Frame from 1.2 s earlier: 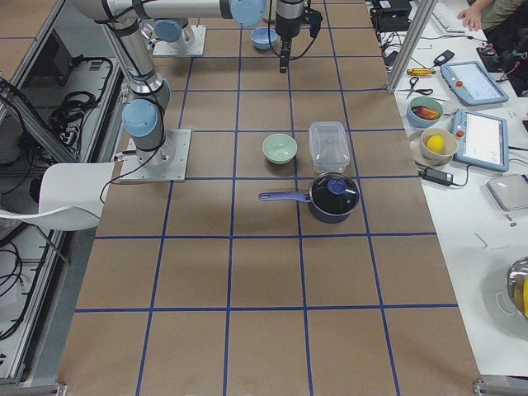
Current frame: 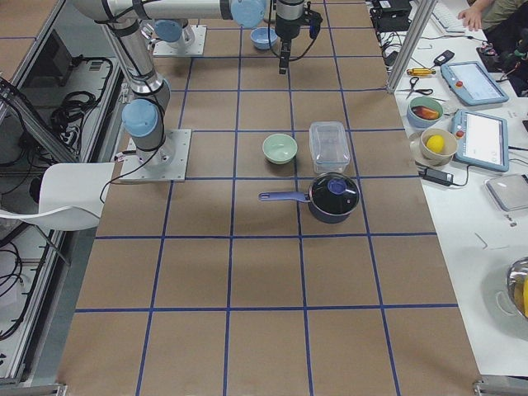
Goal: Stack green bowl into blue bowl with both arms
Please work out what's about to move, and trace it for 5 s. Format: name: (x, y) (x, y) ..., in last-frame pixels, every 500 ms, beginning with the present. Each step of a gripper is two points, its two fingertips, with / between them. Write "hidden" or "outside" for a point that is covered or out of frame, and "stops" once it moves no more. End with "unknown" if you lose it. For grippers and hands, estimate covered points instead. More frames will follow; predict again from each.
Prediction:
green bowl: (280, 148) (280, 148) (280, 148) (280, 148) (280, 148) (280, 148) (280, 147) (286, 133) (293, 118) (298, 87) (294, 78)
blue bowl: (263, 38) (263, 38) (263, 38) (263, 38) (269, 50) (276, 65) (282, 78) hidden hidden (285, 85) (285, 85)
right gripper: (283, 73)/(283, 69) (282, 76)/(283, 72) (285, 104)/(285, 100) (287, 133)/(288, 127) (284, 146)/(286, 141) (281, 155)/(282, 151) (279, 162)/(280, 158) (284, 150)/(285, 146) (290, 137)/(291, 133) (292, 101)/(293, 98) (287, 86)/(288, 83)
left gripper: outside (266, 42)/(266, 38) (266, 39)/(266, 36) (266, 37)/(266, 34) (272, 50)/(272, 47) (279, 67)/(279, 64) (286, 79)/(286, 76) (294, 59)/(294, 55) (300, 41)/(300, 36) outside outside

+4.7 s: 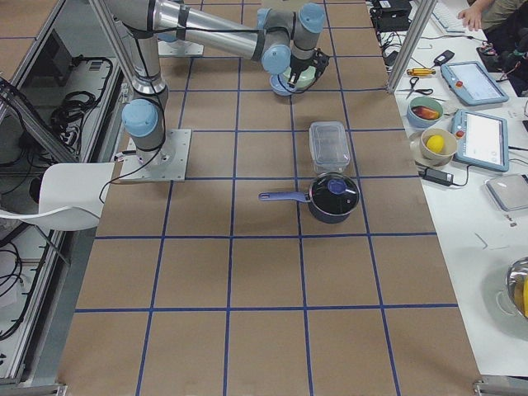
green bowl: (298, 77) (291, 79) (285, 81) stops
right gripper: (291, 87)/(292, 83) (285, 86)/(285, 83) (280, 85)/(281, 82) (281, 86)/(282, 82) (282, 87)/(283, 82) (283, 88)/(284, 83) (284, 89)/(284, 84) (284, 90)/(284, 84) (284, 89)/(284, 83) (283, 84)/(283, 79) (281, 80)/(282, 75)

